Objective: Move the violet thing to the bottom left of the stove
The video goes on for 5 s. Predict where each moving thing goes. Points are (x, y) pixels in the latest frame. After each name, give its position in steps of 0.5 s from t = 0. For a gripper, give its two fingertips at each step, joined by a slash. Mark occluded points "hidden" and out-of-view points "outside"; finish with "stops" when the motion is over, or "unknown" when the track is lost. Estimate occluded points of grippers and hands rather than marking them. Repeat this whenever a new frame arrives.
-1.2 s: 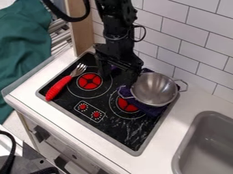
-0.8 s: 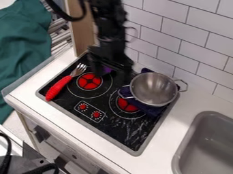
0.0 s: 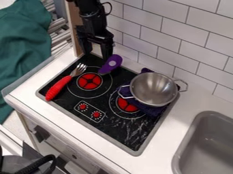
purple toy utensil: (111, 64) (109, 63) (107, 62) (107, 61) (114, 55) (124, 55) (136, 75) (126, 97) (120, 112) (127, 121) (129, 125)
black robot gripper: (87, 54)/(106, 60) (91, 56)/(109, 64) (94, 59)/(111, 67) (98, 60)/(113, 69) (105, 57)/(118, 65) (114, 58)/(126, 66) (126, 78)/(139, 87) (116, 100)/(129, 111) (106, 115)/(119, 127) (110, 123)/(128, 135) (106, 118)/(130, 131)

